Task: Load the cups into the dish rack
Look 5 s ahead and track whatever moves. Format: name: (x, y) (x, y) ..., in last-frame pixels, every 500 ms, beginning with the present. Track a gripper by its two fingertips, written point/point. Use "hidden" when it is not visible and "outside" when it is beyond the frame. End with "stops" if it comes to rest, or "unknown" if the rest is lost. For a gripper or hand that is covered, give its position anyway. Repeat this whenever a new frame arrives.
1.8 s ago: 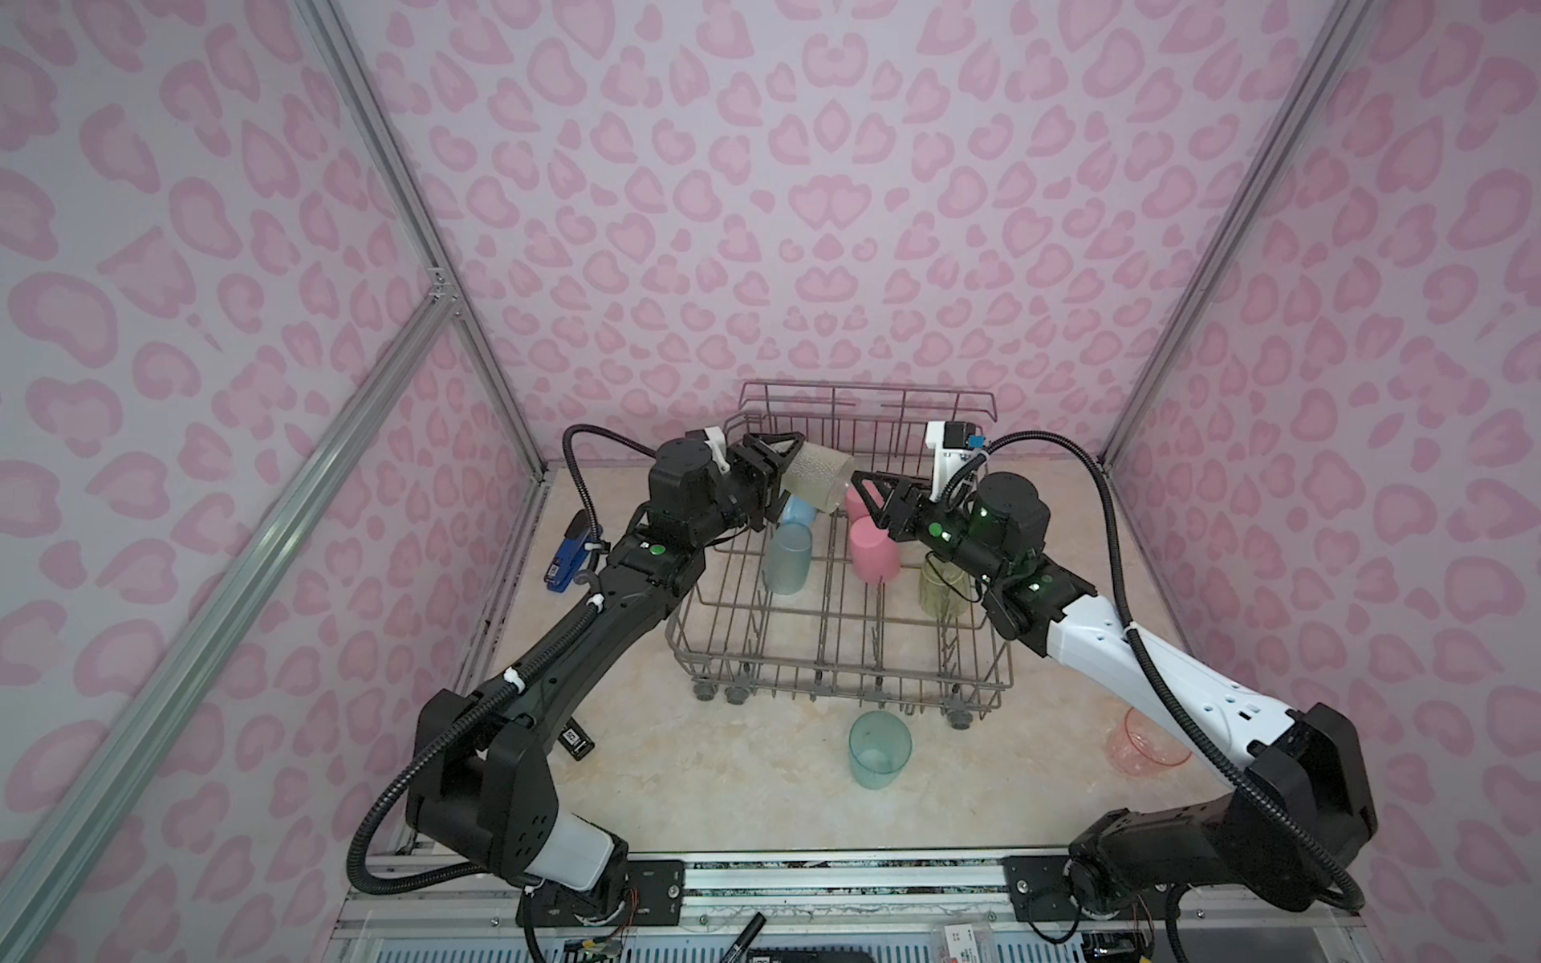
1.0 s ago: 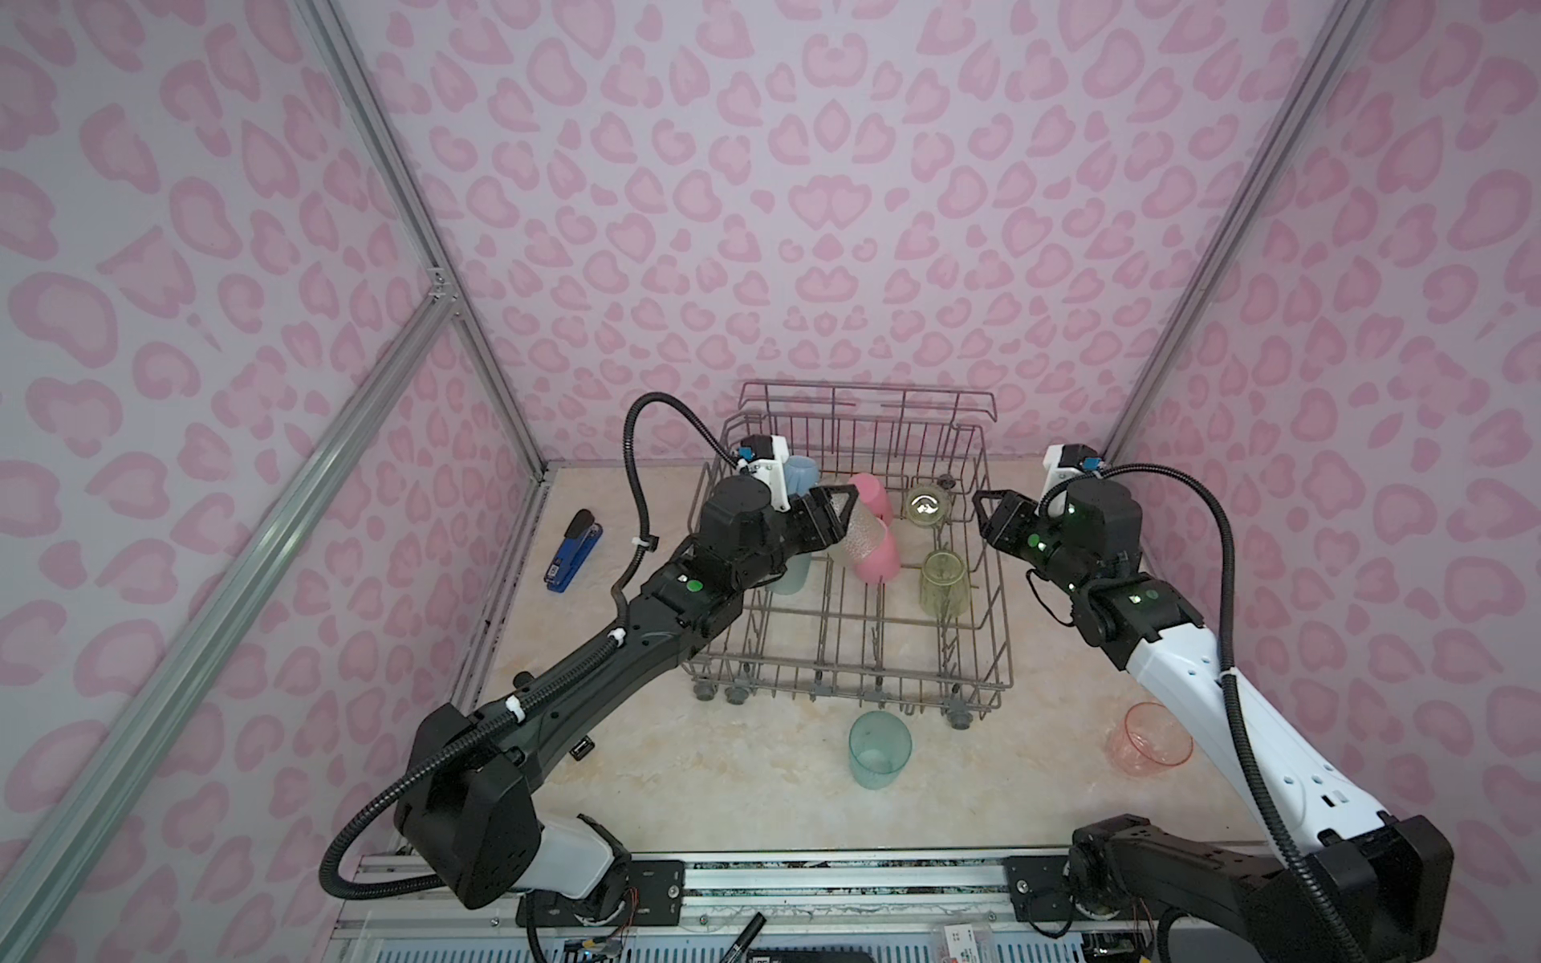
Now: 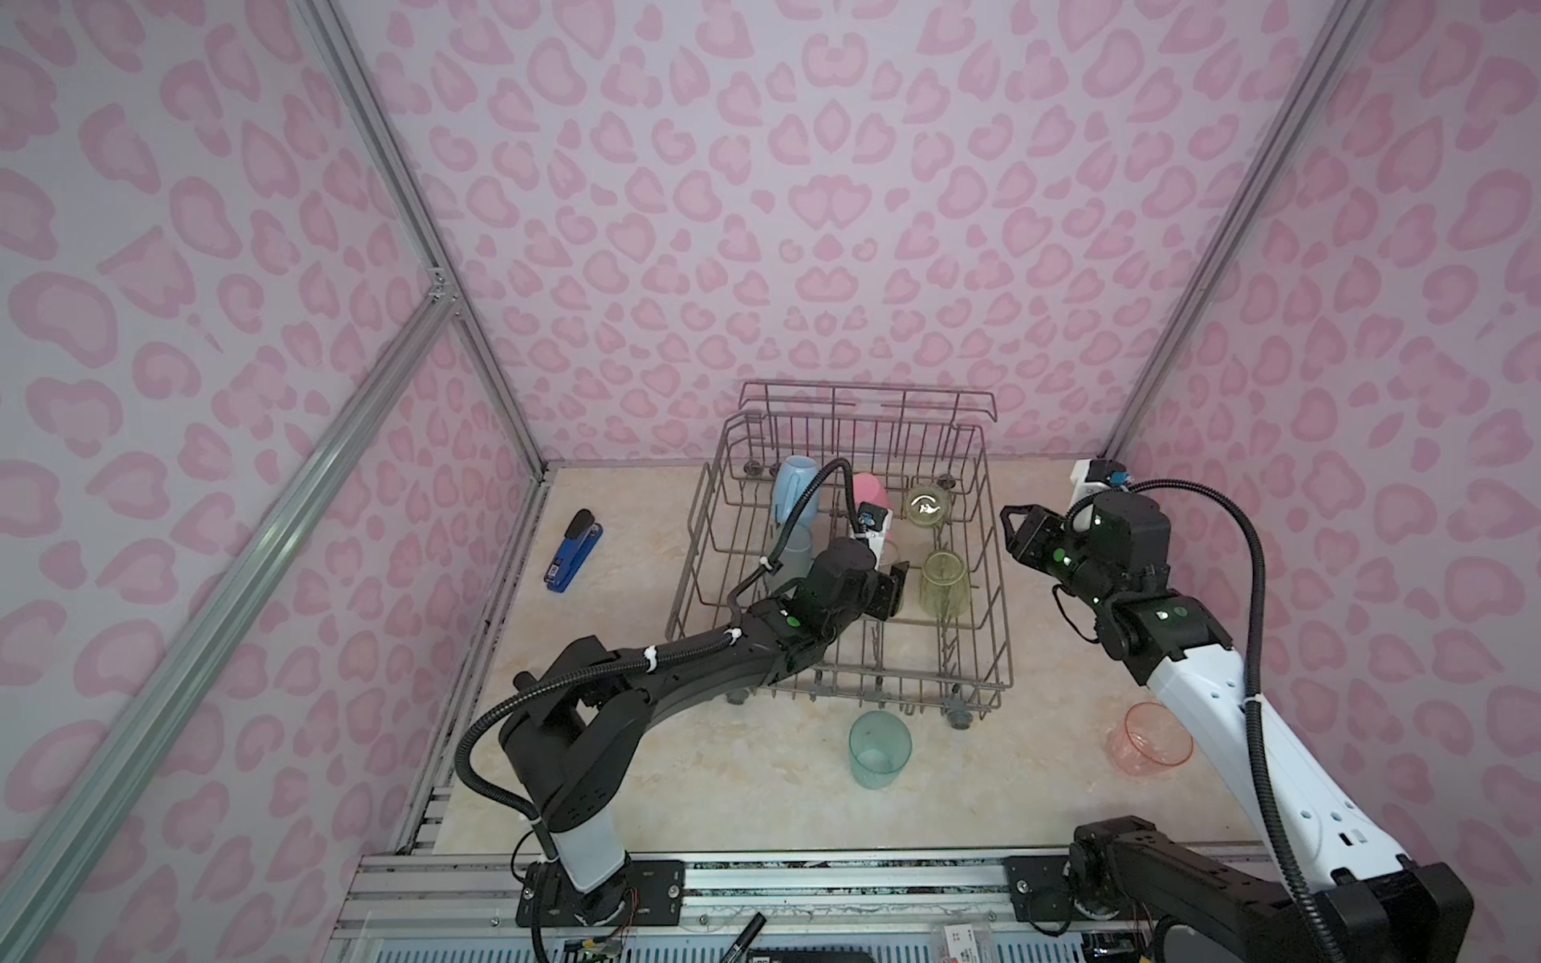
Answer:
robot's left gripper: (868, 550)/(907, 565) (864, 566)/(902, 582) (864, 580)/(902, 595) (856, 576)/(907, 598) (857, 541)/(918, 565) (836, 545)/(896, 578) (843, 567)/(897, 605) (854, 582)/(904, 623) (874, 575)/(923, 613) stops
robot's right gripper: (1004, 510)/(1028, 521) (1001, 514)/(1026, 525) (1004, 520)/(1029, 530) (1008, 526)/(1037, 539) (1017, 529)/(1063, 551) (1064, 555)/(1109, 588) (1106, 637)/(1145, 676) (1127, 688)/(1161, 727) (1136, 708)/(1168, 745) (1128, 699)/(1155, 732) (1125, 700)/(1142, 721)

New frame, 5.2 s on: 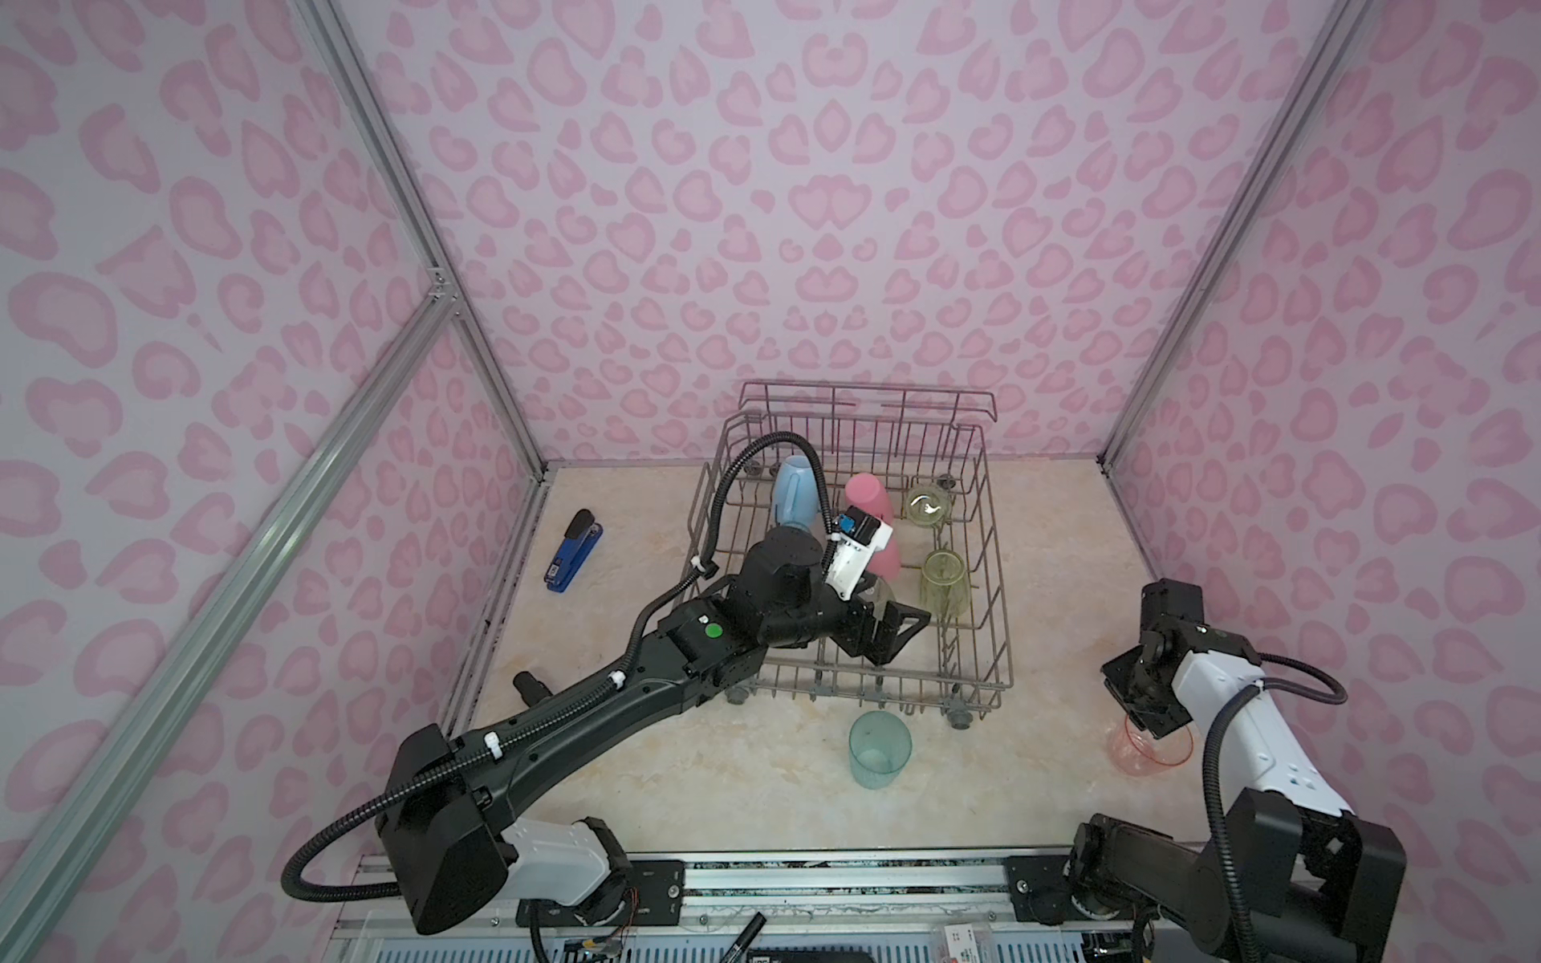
clear pink cup: (1149, 739) (1149, 739) (1149, 739) (1156, 700) (1165, 650) (1100, 578) (994, 510) (921, 478) (874, 465) (851, 464) (842, 467)
robot's left gripper: (879, 581)/(929, 619) (875, 585)/(926, 622) (872, 587)/(924, 625) (872, 588)/(924, 625) (851, 570)/(906, 598) (816, 542)/(874, 548) (791, 535)/(843, 515) (804, 515)/(833, 467) (818, 503)/(826, 444) (832, 488)/(833, 429) (839, 488)/(839, 434)
robot's right gripper: (1127, 703)/(1139, 717) (1129, 707)/(1138, 719) (1129, 711)/(1131, 714) (1133, 693)/(1135, 695) (1142, 626)/(1144, 629) (1104, 542)/(1106, 544) (996, 483)/(998, 484) (919, 461)/(920, 462) (880, 449)/(881, 450) (856, 446)/(857, 448) (838, 453)/(839, 454)

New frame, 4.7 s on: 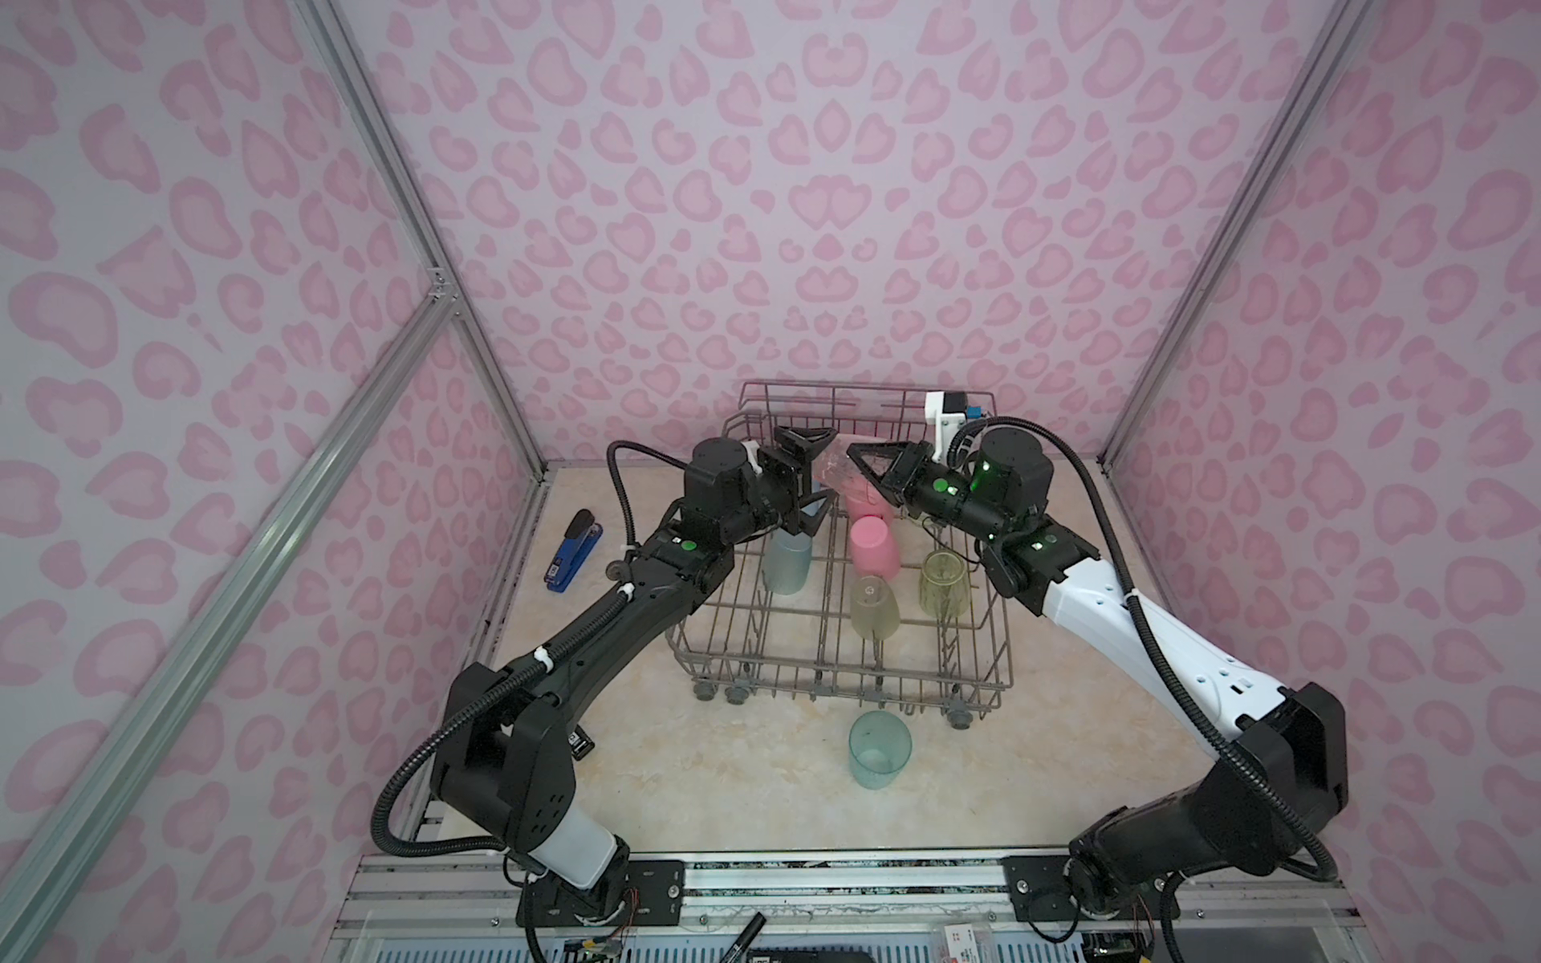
clear pink cup: (845, 465) (839, 469) (833, 473) (825, 478) (785, 520) (791, 559) (802, 579) (814, 583) (816, 595) (816, 610) (817, 618)
robot's left gripper: (835, 490)/(836, 432) (839, 485)/(839, 436) (837, 486)/(837, 440) (812, 490)/(820, 448) (758, 513)/(790, 484) (775, 551)/(823, 547) (778, 571)/(827, 578) (794, 565)/(842, 572) (798, 571)/(846, 579) (795, 585)/(843, 593) (795, 593)/(842, 599)
robot's right gripper: (849, 450)/(850, 451) (835, 454)/(836, 455) (833, 455)/(837, 460) (847, 459)/(860, 474) (915, 487)/(933, 504) (958, 500)/(976, 518) stops

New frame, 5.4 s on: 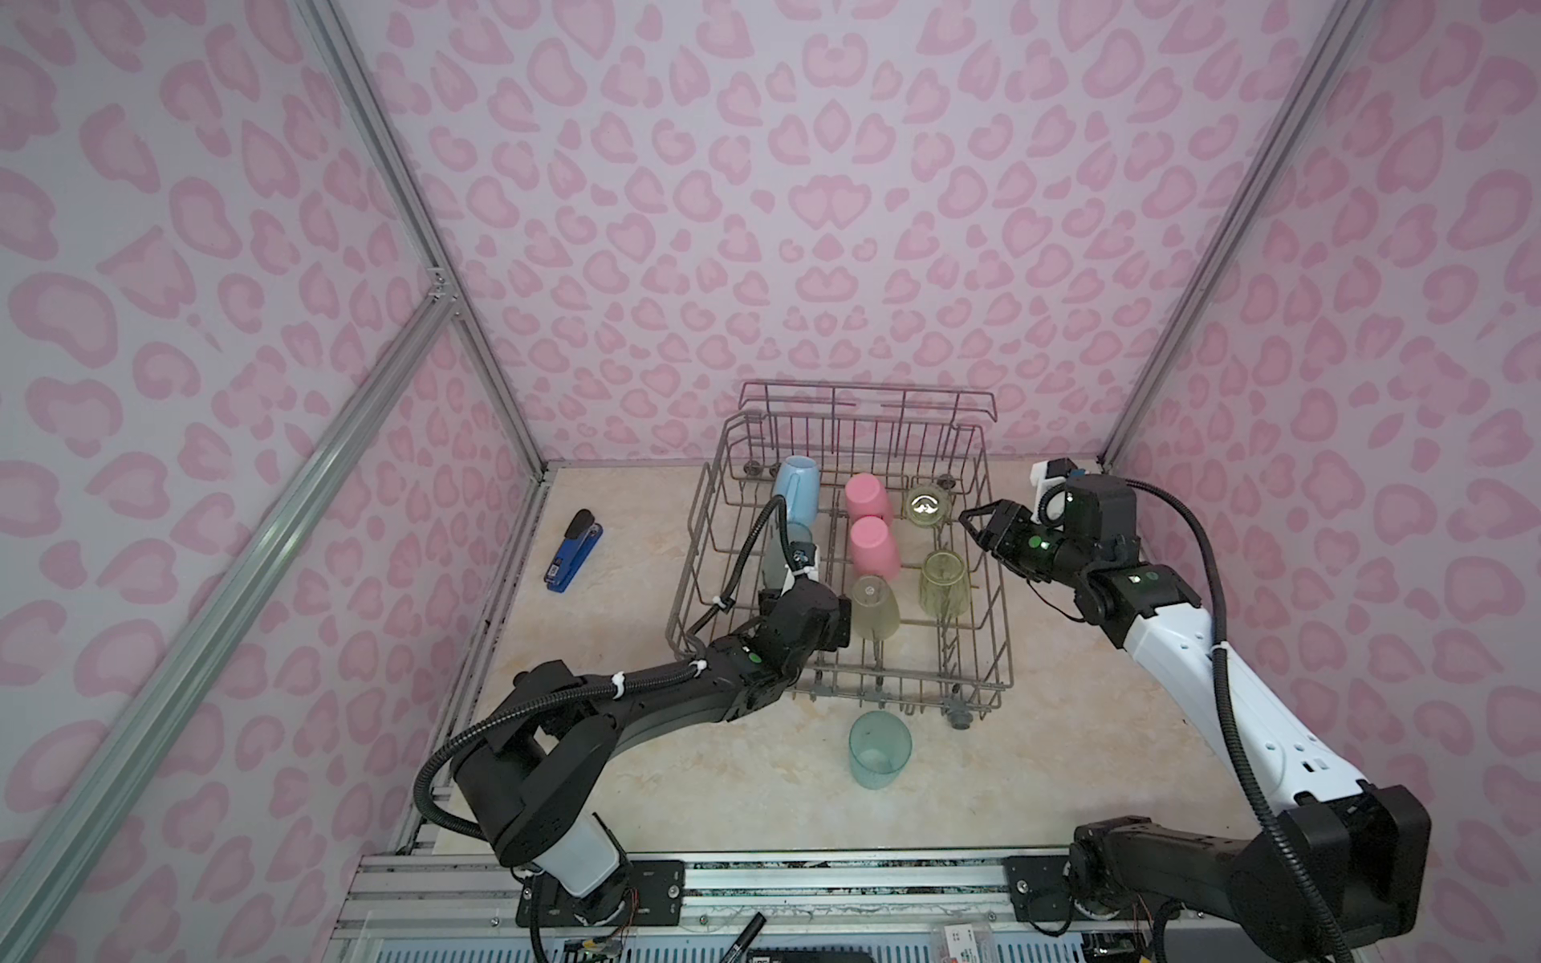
teal translucent cup: (879, 746) (879, 746) (879, 746) (879, 746) (879, 746) (879, 746) (879, 746) hidden hidden hidden (857, 720)
robot's left gripper: (793, 593)/(845, 600) (793, 579)/(851, 586) (785, 558)/(849, 563) (747, 564)/(811, 559) (715, 573)/(780, 559) (710, 587)/(775, 573) stops
robot's right gripper: (962, 516)/(982, 531) (973, 525)/(998, 539) (952, 543)/(990, 549) (911, 597)/(957, 583) (865, 704)/(895, 673) (854, 766)/(872, 735) (863, 777)/(873, 758) (864, 786)/(869, 775) (868, 783)/(870, 779) (867, 775)/(868, 773) (861, 759)/(862, 758)

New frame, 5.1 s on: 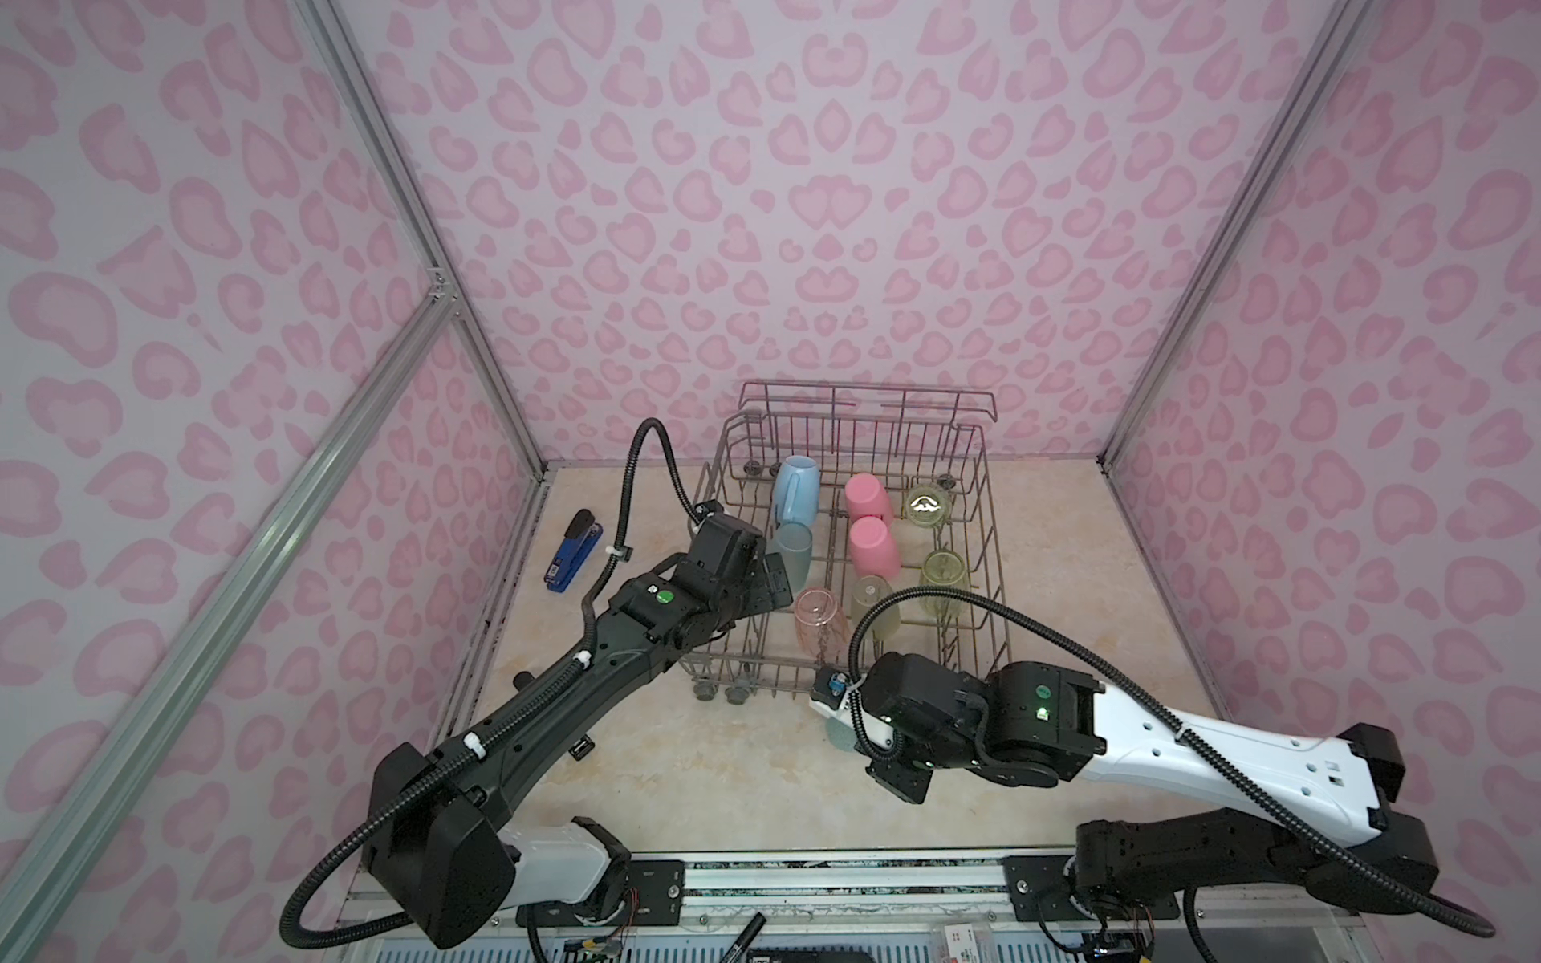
teal translucent cup: (857, 720) (860, 650) (854, 594) (848, 539) (839, 505) (824, 503) (818, 505) (813, 507) (809, 510) (787, 533) (758, 560)
robot's left gripper: (720, 590)/(782, 574) (726, 580)/(788, 560) (753, 566)/(796, 524) (815, 547)/(822, 487) (829, 529)/(823, 469) (825, 529)/(817, 471) (819, 524)/(811, 471) (815, 520)/(809, 476) (805, 520)/(802, 478) (766, 531)/(776, 492) (712, 539)/(742, 510)
robot's right gripper: (860, 748)/(861, 746) (871, 674)/(872, 673) (857, 591)/(858, 590) (862, 538)/(863, 537) (847, 523)/(848, 522) (828, 520)/(830, 519) (815, 527)/(817, 526) (811, 527)/(812, 526) (813, 525)/(824, 520) (835, 532)/(852, 525) (857, 542)/(874, 535)

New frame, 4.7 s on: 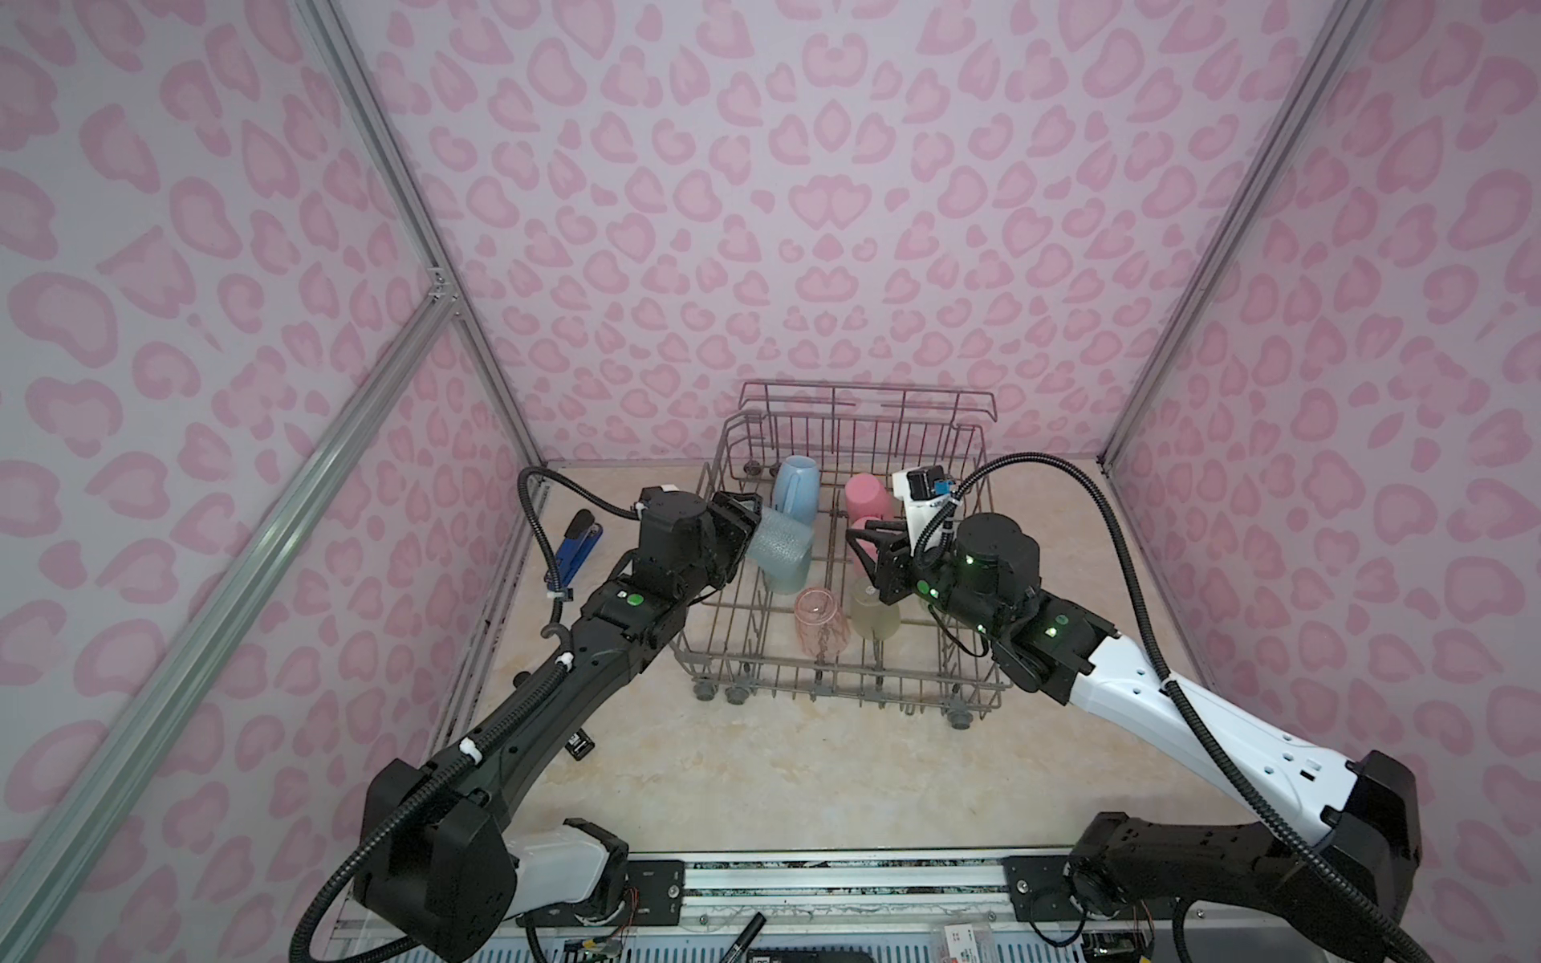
teal translucent cup: (778, 542) (751, 566) hidden hidden hidden hidden hidden hidden hidden (754, 638) (754, 638)
robot's left gripper: (741, 534)/(759, 498) (707, 535)/(747, 511) (711, 545)/(758, 533) (715, 558)/(762, 548) (719, 571)/(765, 563) (722, 586)/(766, 578) (724, 591)/(768, 582) (724, 597)/(772, 586) (718, 580)/(777, 568) (723, 527)/(791, 519) (617, 481)/(685, 459)
robot's right gripper: (847, 534)/(863, 527) (869, 545)/(886, 539) (883, 555)/(901, 549) (891, 559)/(908, 554) (892, 561)/(909, 556) (892, 563)/(909, 558) (893, 567)/(909, 562) (899, 571)/(916, 567) (899, 569)/(916, 565) (903, 544)/(950, 536) (1000, 487)/(1066, 498)

